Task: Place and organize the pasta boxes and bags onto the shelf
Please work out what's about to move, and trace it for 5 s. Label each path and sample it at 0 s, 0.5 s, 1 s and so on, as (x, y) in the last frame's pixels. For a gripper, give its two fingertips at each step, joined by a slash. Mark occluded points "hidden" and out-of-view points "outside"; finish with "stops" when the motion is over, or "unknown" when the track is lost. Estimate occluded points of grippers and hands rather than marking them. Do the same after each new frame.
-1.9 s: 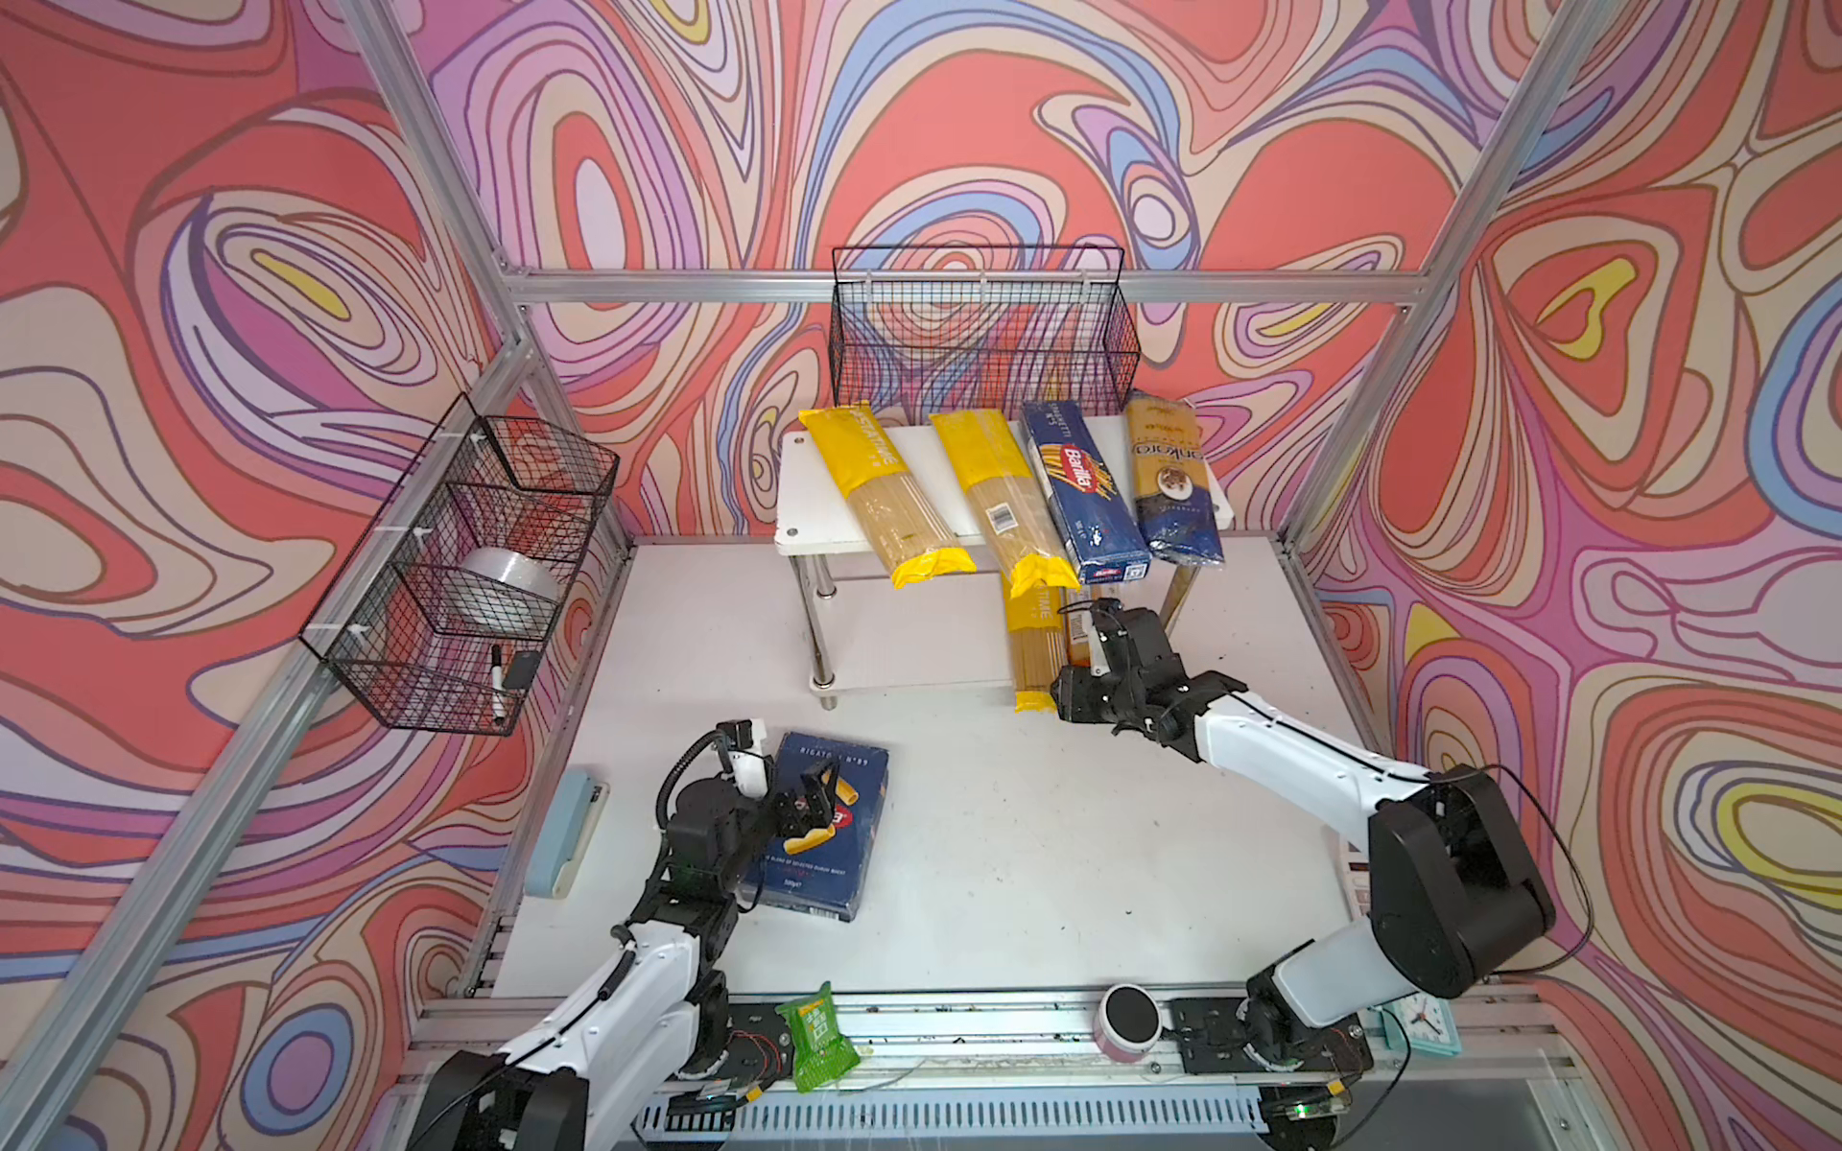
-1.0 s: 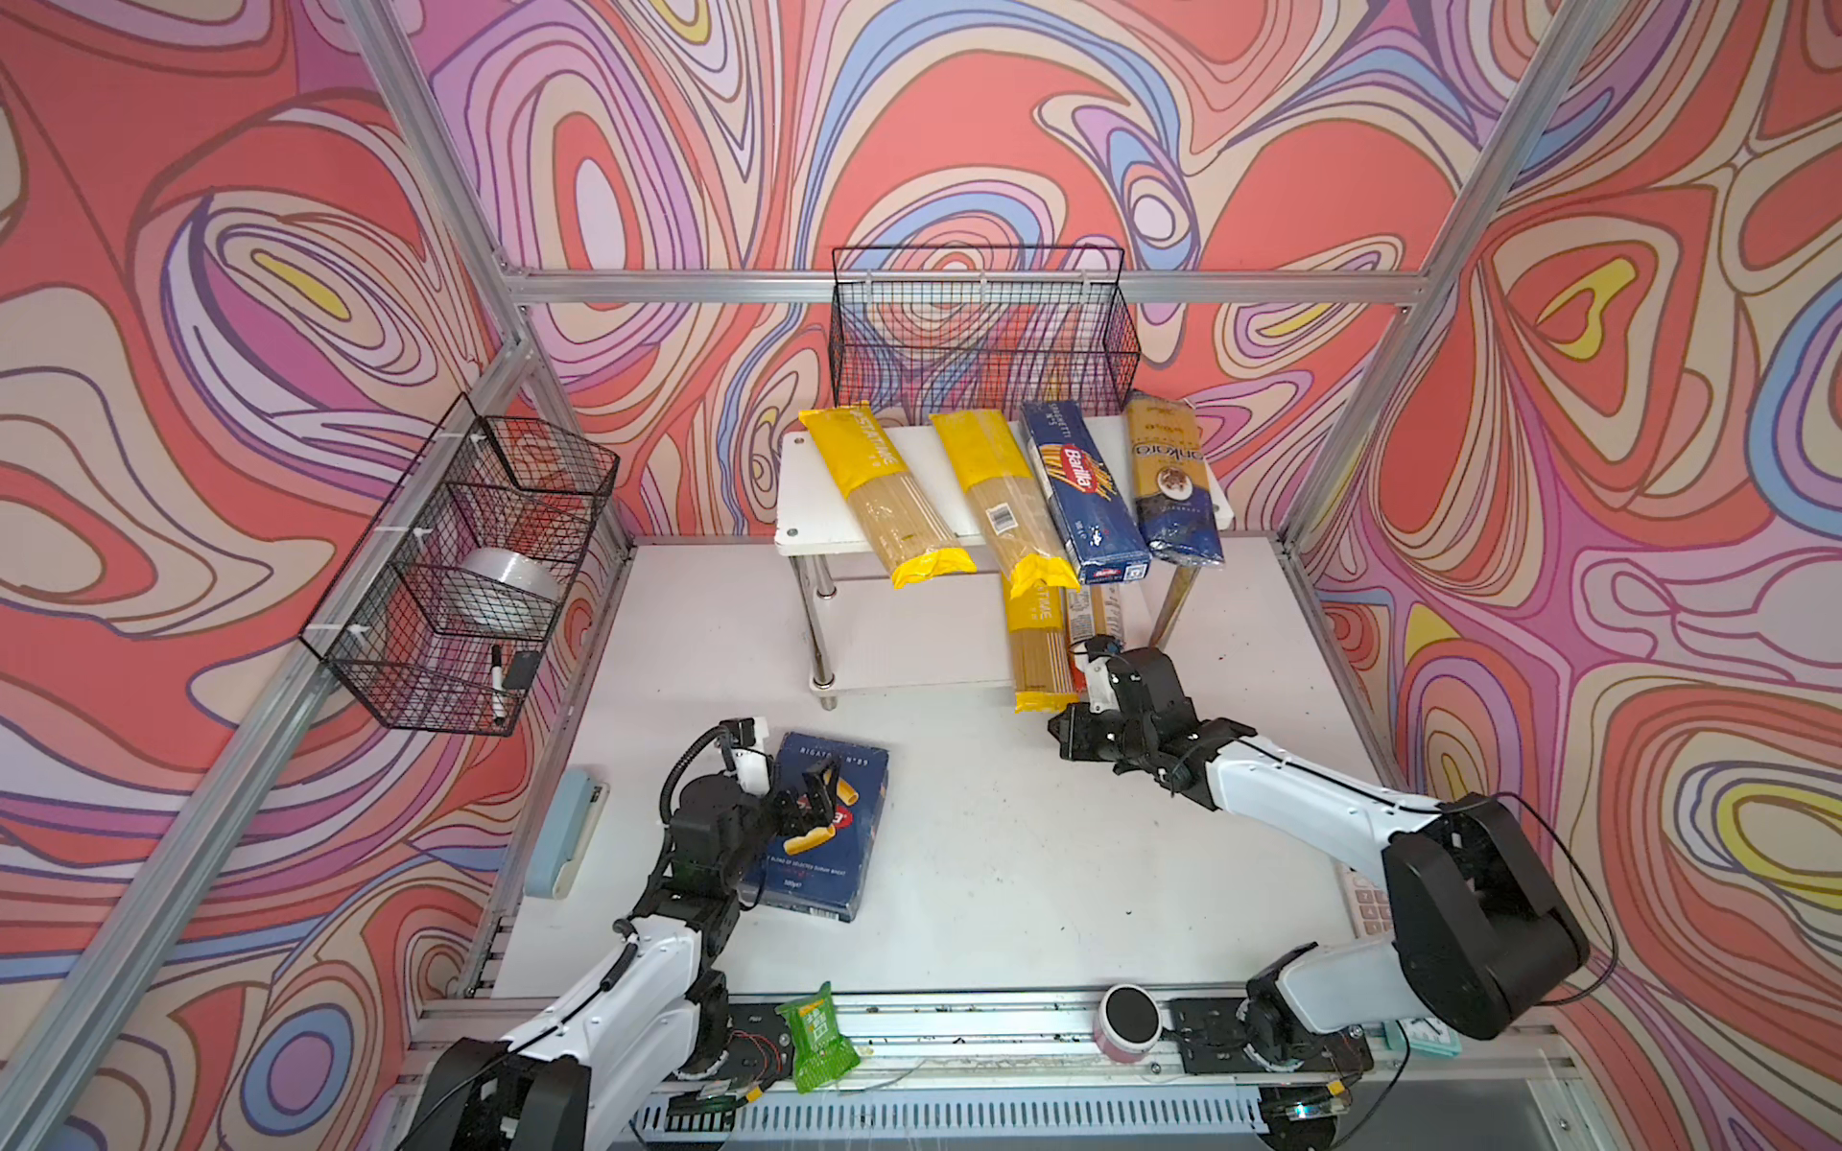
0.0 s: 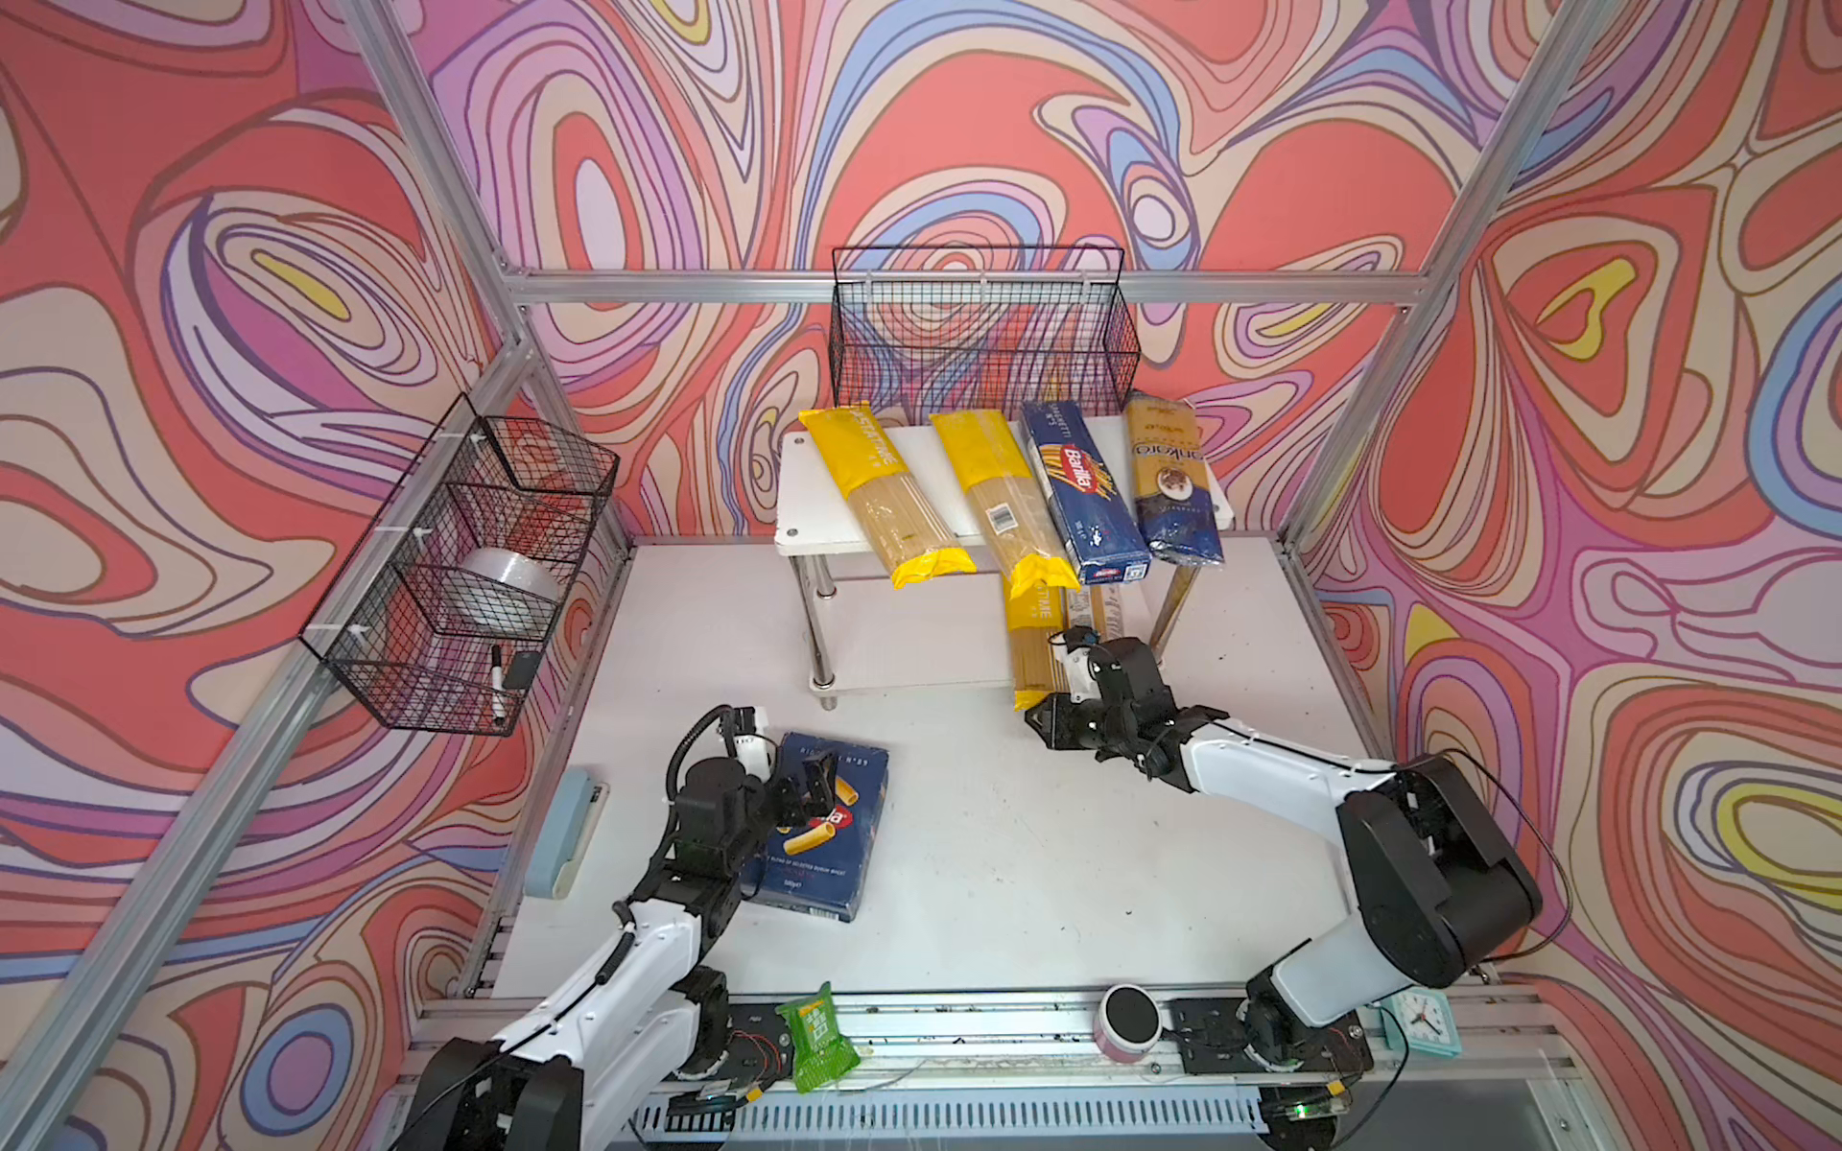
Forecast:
wide blue Barilla pasta box: (820, 826) (820, 826) (823, 825) (838, 823) (870, 823) (902, 823) (919, 823) stops
robot's left gripper: (772, 757)/(835, 754) (756, 769)/(820, 747) (757, 806)/(817, 773) (780, 813)/(835, 780) (812, 825)/(866, 800) (845, 845)/(904, 834) (816, 820)/(887, 815) (801, 756)/(870, 757) (836, 734)/(898, 742) (847, 758)/(905, 767) (859, 778)/(915, 790)
robot's right gripper: (1026, 716)/(1034, 717) (1023, 752)/(1037, 748) (950, 809)/(971, 794) (918, 785)/(943, 774) (899, 771)/(926, 762) (890, 766)/(918, 756) (910, 749)/(946, 739) (970, 795)/(1007, 788) (982, 862)/(1014, 859) (961, 871)/(992, 867) (962, 842)/(1002, 840)

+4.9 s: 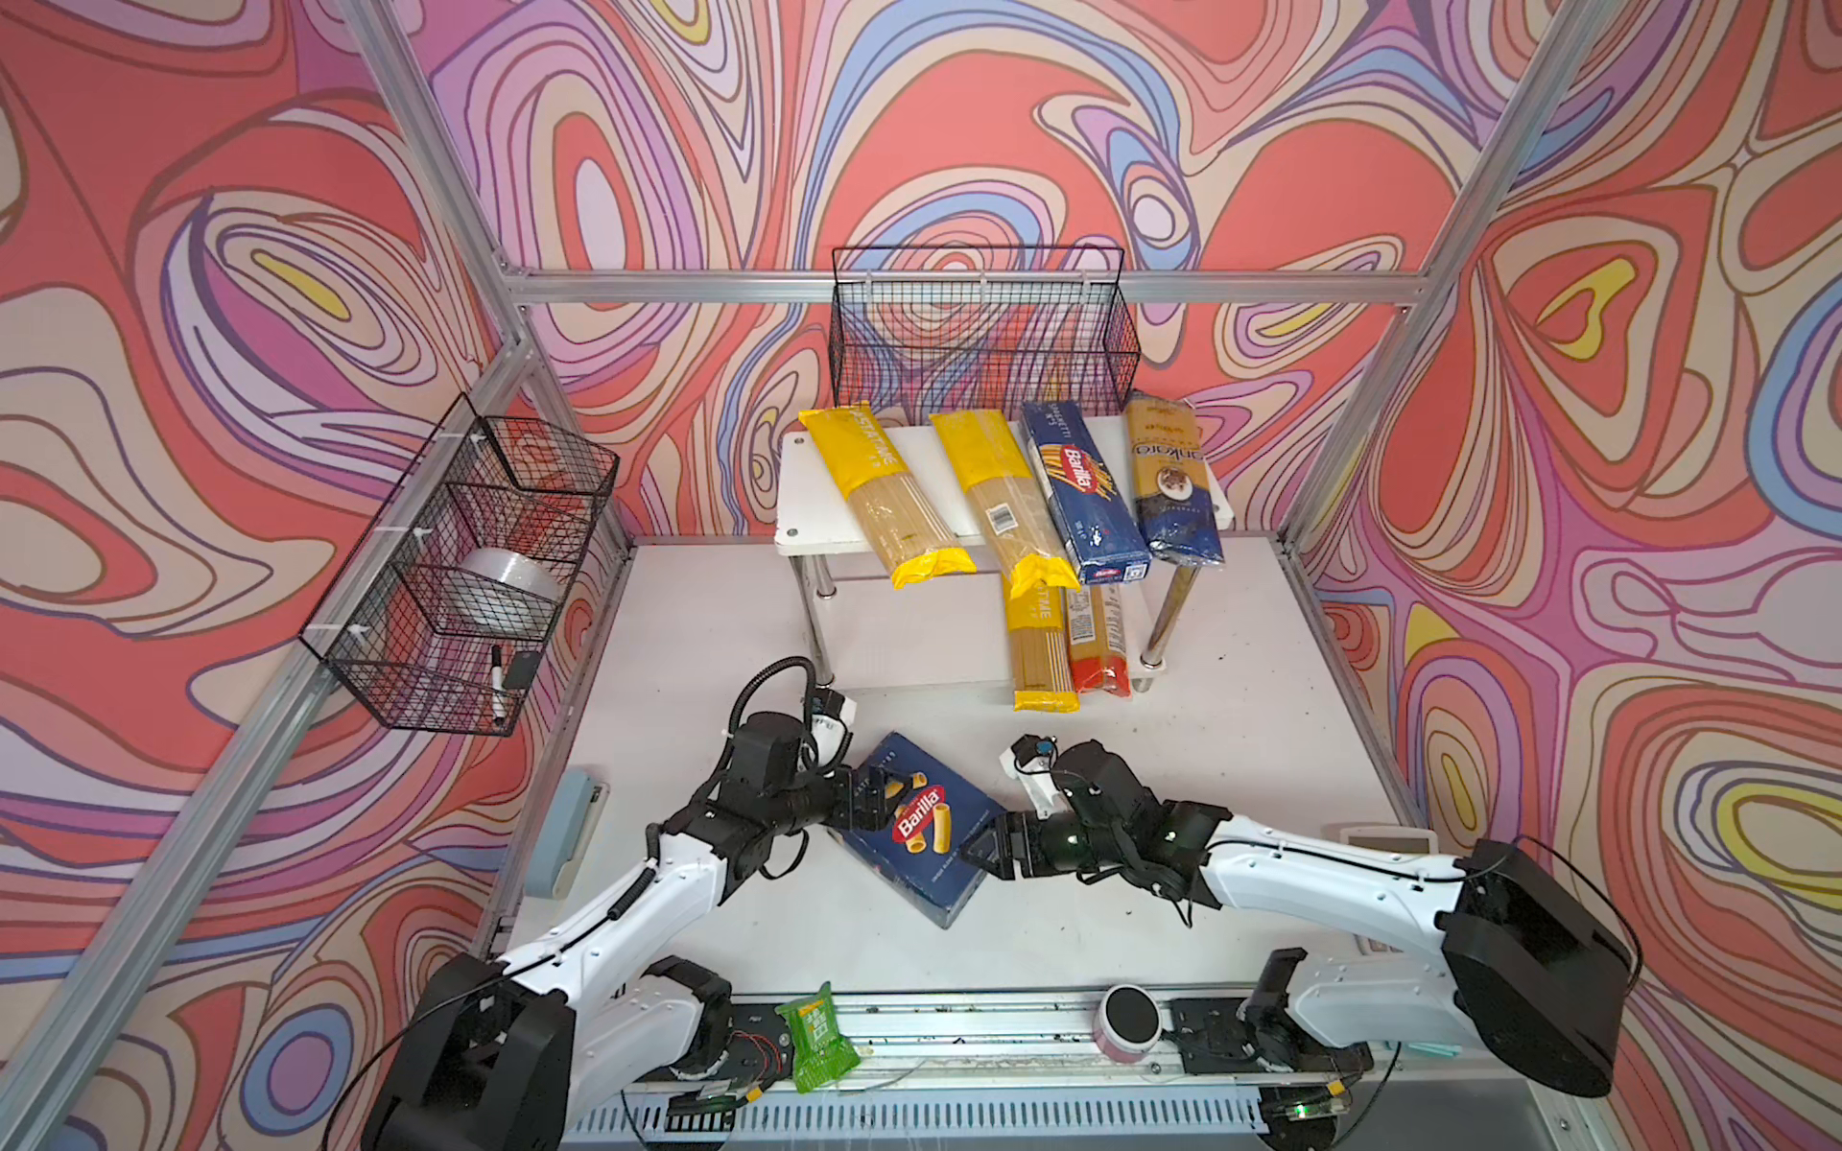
wide blue Barilla pasta box: (918, 826) (946, 809) (947, 803) (945, 803) (944, 803) (944, 801) (944, 796) (943, 779) (942, 761) (938, 742) (939, 727)
robot's left gripper: (856, 773)/(911, 784) (878, 805)/(933, 818) (842, 814)/(904, 819) (852, 831)/(911, 832) (867, 826)/(922, 827) (872, 824)/(926, 827) (874, 815)/(929, 819) (872, 803)/(928, 809) (873, 786)/(932, 792) (870, 778)/(931, 789) (866, 753)/(931, 767)
robot's right gripper: (960, 852)/(997, 850) (983, 774)/(1025, 778) (979, 751)/(1021, 750) (1003, 800)/(1044, 798) (985, 796)/(1020, 793) (985, 794)/(1014, 792) (986, 783)/(1013, 782) (984, 775)/(1009, 775) (975, 743)/(1003, 740) (968, 713)/(994, 708) (971, 709)/(996, 705)

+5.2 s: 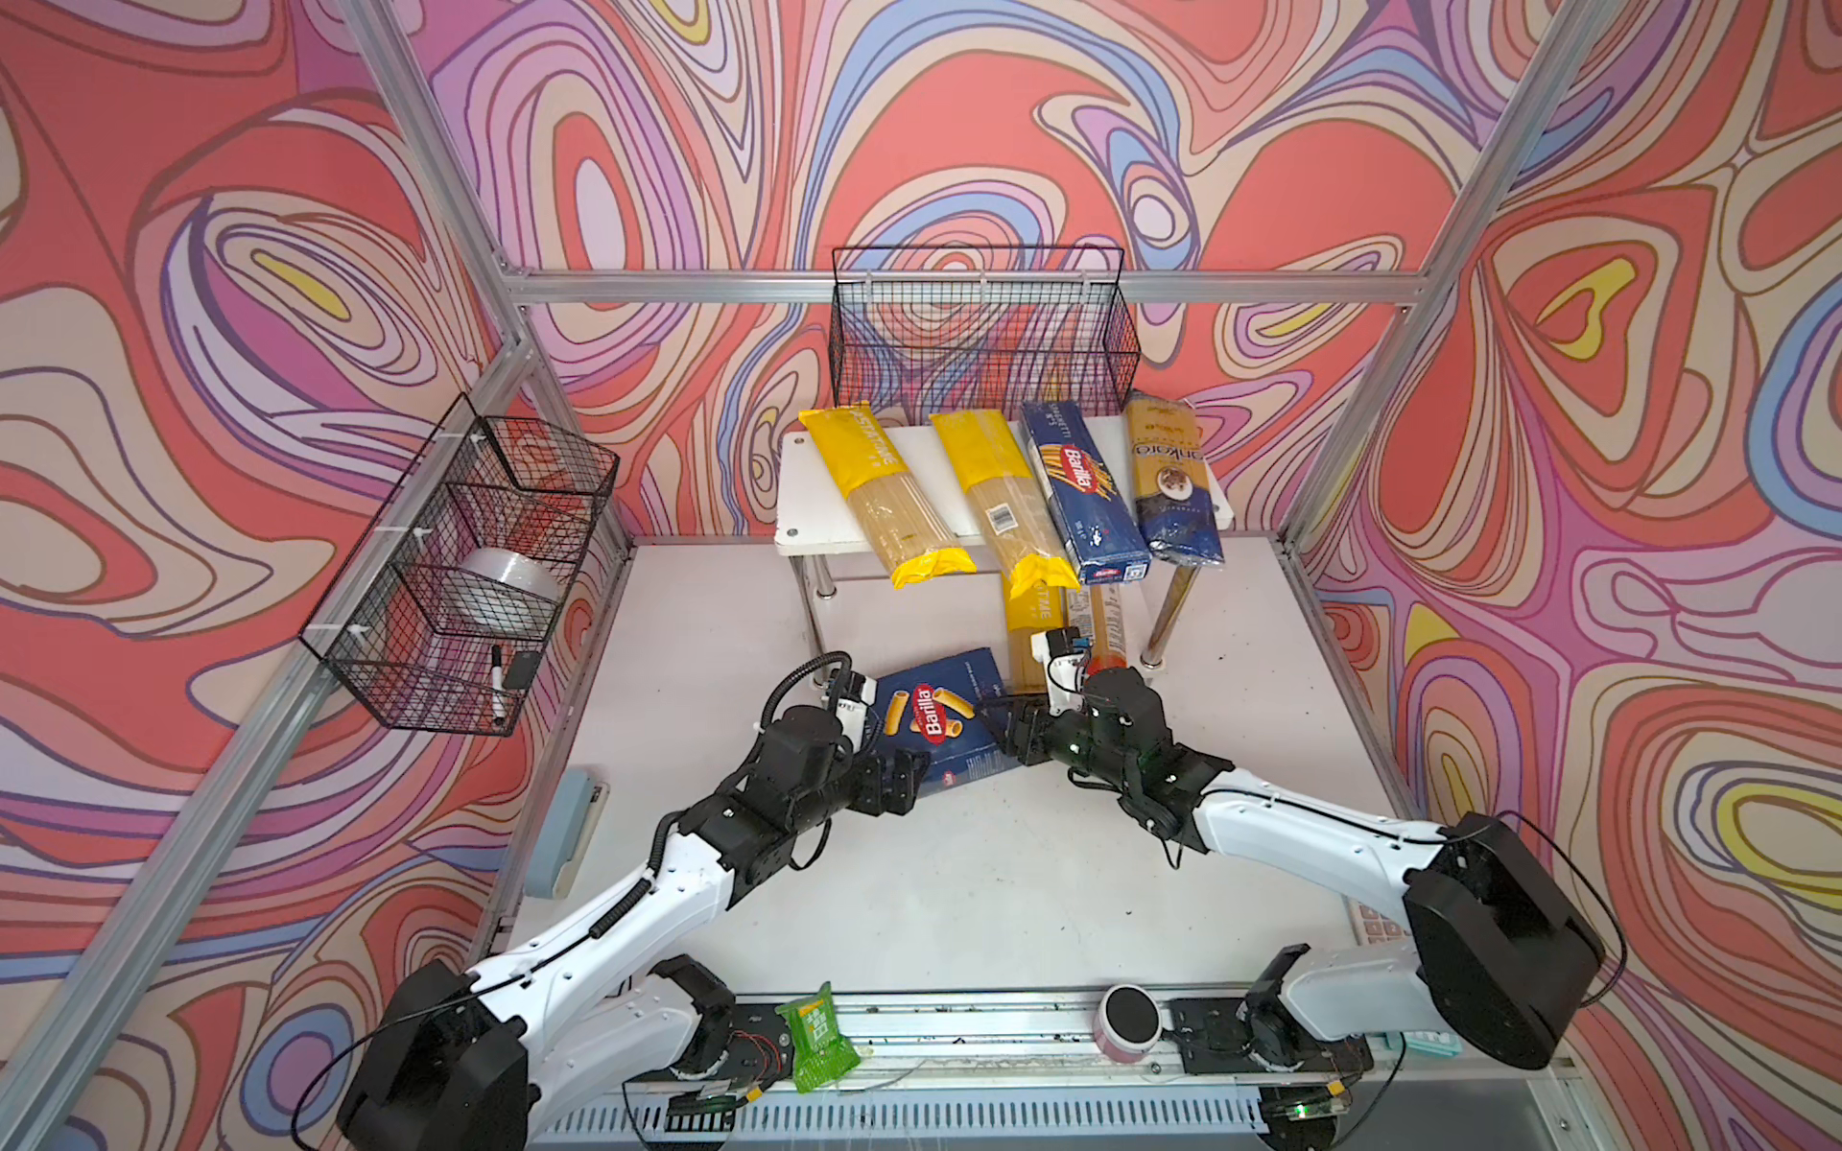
wide blue Barilla pasta box: (941, 722) (936, 703) (931, 693) (926, 681) (921, 668) (927, 653) (935, 647) (927, 734) (922, 791) stops
robot's left gripper: (866, 741)/(931, 757) (874, 684)/(941, 703) (875, 656)/(944, 676) (858, 649)/(927, 666) (855, 639)/(924, 654) (866, 631)/(933, 647) (868, 656)/(932, 667) (892, 639)/(950, 653) (841, 697)/(905, 699) (810, 814)/(872, 801) (826, 827)/(883, 813)
robot's right gripper: (972, 708)/(997, 705) (970, 726)/(995, 723) (962, 724)/(987, 722) (954, 709)/(978, 706) (954, 688)/(978, 685) (964, 669)/(989, 666) (967, 626)/(992, 623) (931, 625)/(953, 618) (962, 690)/(993, 677) (974, 755)/(1008, 741) (971, 779)/(1005, 766)

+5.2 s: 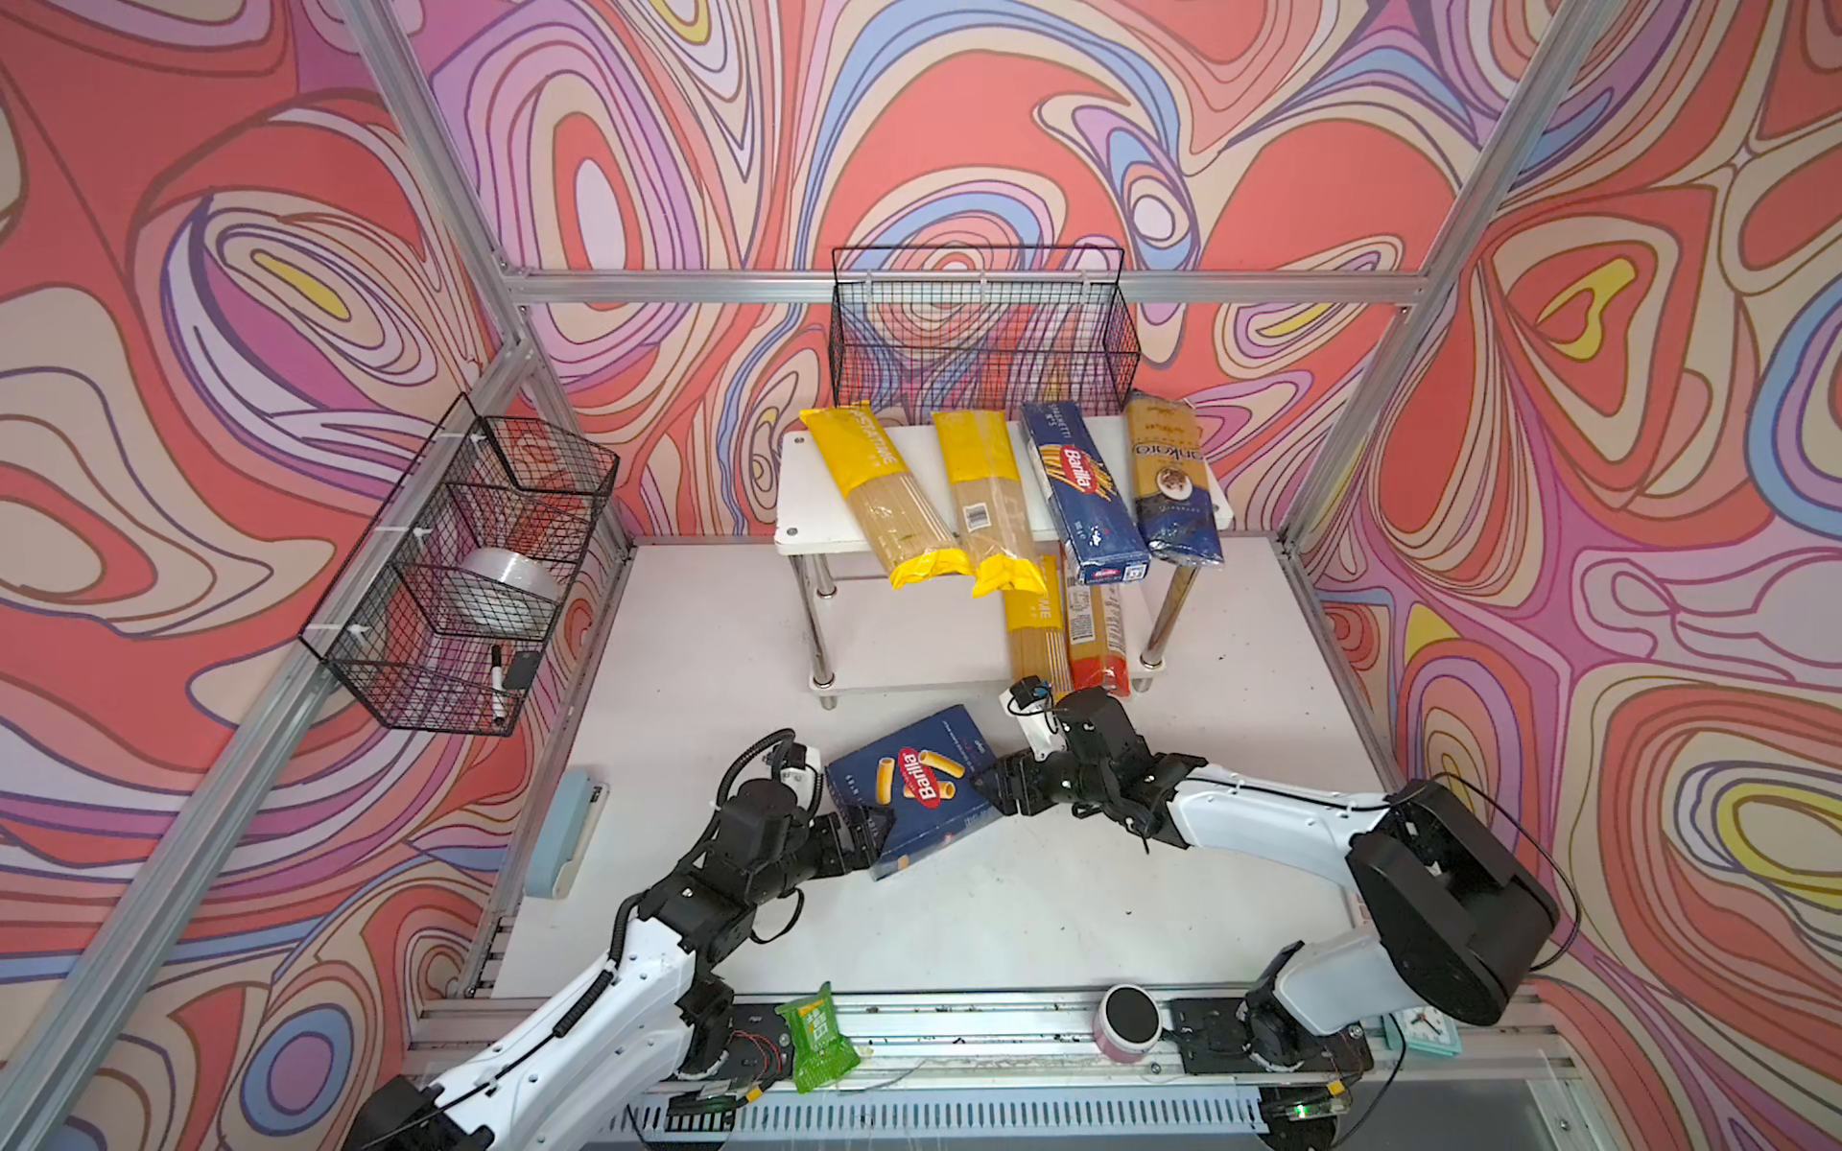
wide blue Barilla pasta box: (918, 788) (918, 788) (923, 786) (931, 776) (932, 765) (930, 744) (932, 720) (935, 691) (932, 662) stops
robot's left gripper: (836, 825)/(892, 815) (846, 822)/(903, 816) (858, 816)/(914, 813) (863, 783)/(921, 783) (864, 773)/(924, 773) (863, 755)/(924, 757) (868, 722)/(931, 726) (868, 723)/(932, 727) (876, 719)/(940, 727) (867, 708)/(932, 717) (853, 655)/(918, 659)
robot's right gripper: (970, 782)/(1004, 769) (965, 786)/(997, 773) (962, 786)/(991, 775) (965, 783)/(995, 775) (967, 763)/(998, 756) (965, 740)/(995, 733) (969, 722)/(999, 717) (959, 674)/(990, 666) (950, 645)/(979, 635) (948, 648)/(977, 639) (952, 668)/(982, 664)

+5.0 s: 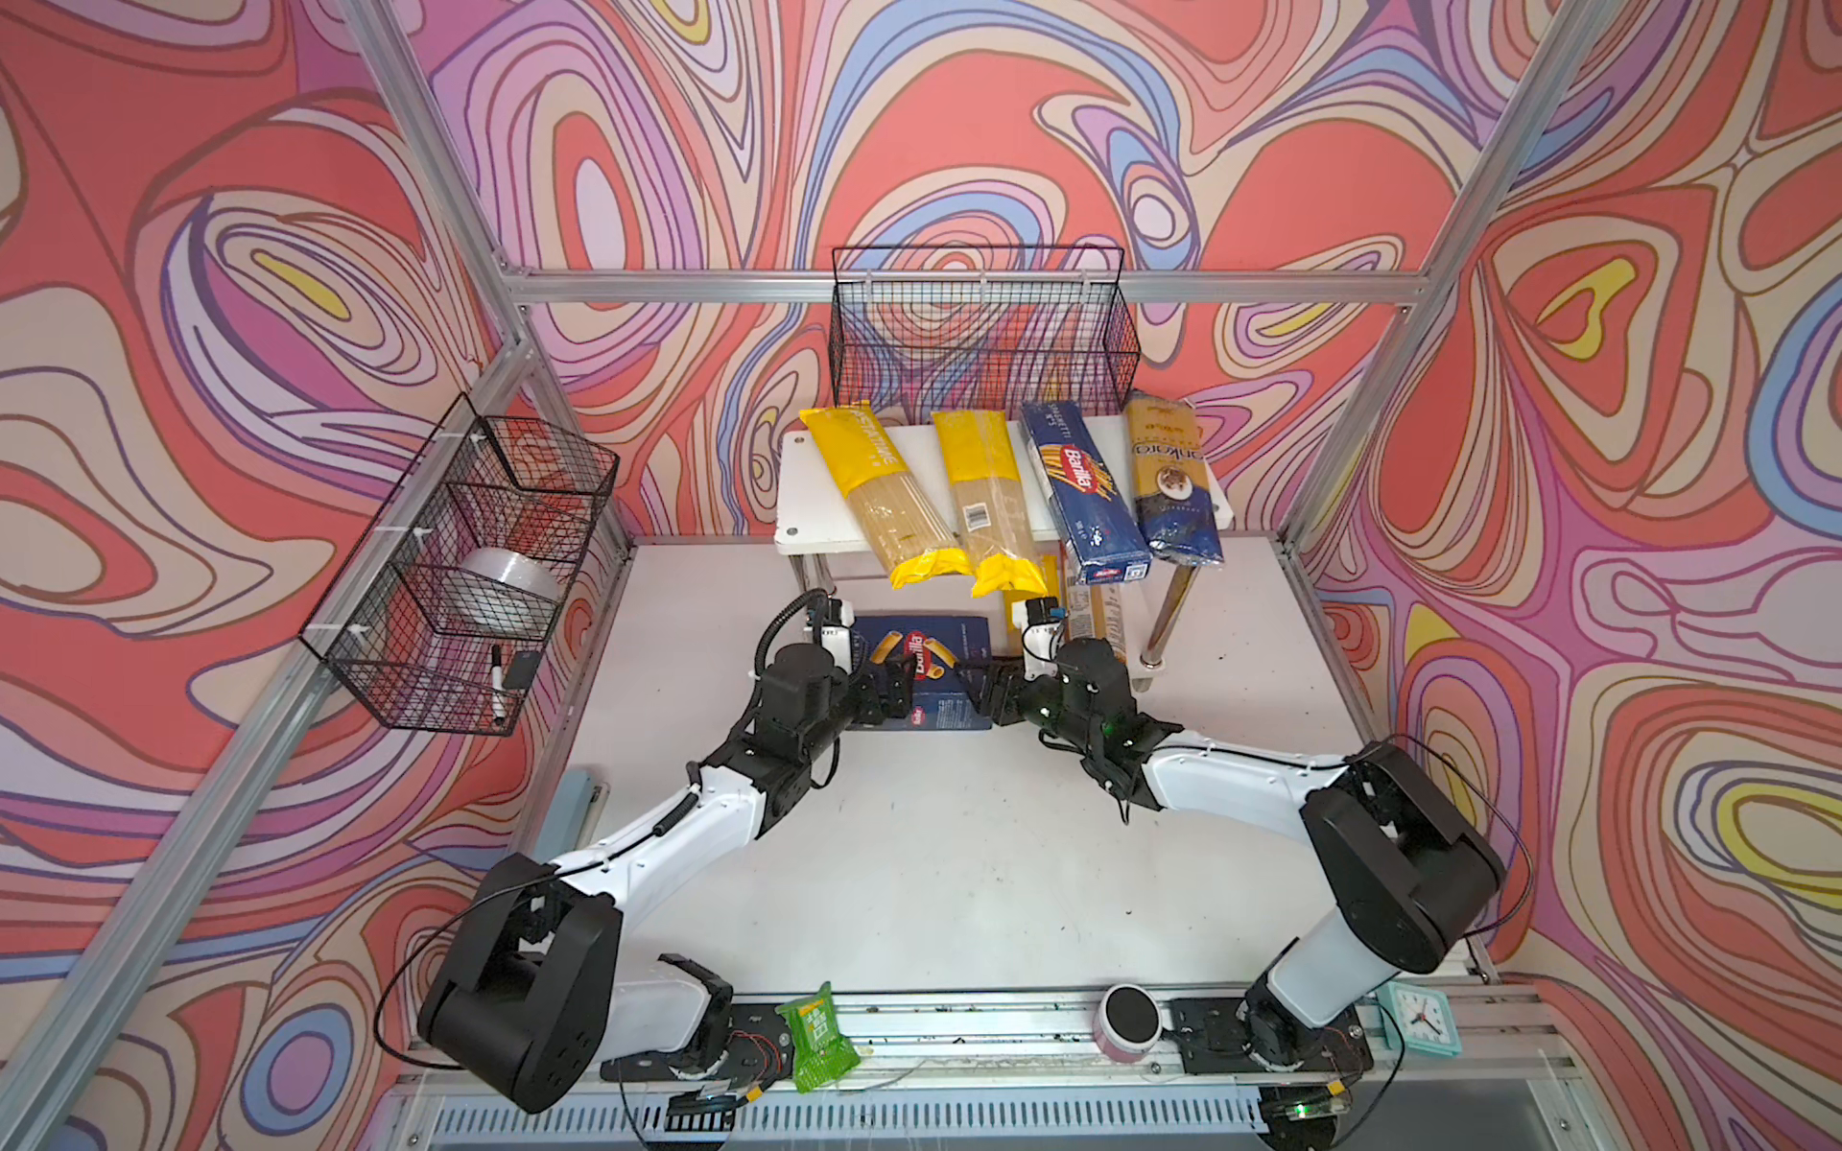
wide blue Barilla pasta box: (921, 670) (924, 661) (926, 652) (925, 650) (924, 650) (924, 650) (924, 650) (919, 632) stops
robot's left gripper: (853, 655)/(918, 659) (856, 631)/(919, 634) (857, 629)/(921, 636) (843, 625)/(909, 632) (813, 674)/(880, 681) (752, 742)/(824, 733) (743, 752)/(816, 740) (737, 748)/(811, 736) (732, 749)/(807, 737) (642, 769)/(711, 731) (652, 735)/(721, 707)
robot's right gripper: (952, 668)/(982, 664) (952, 652)/(980, 650) (960, 639)/(991, 638) (978, 624)/(1014, 625) (985, 677)/(1016, 673) (928, 733)/(956, 725) (888, 719)/(914, 709) (869, 696)/(894, 684) (877, 696)/(902, 684) (1024, 677)/(1067, 676) (1164, 663)/(1226, 681)

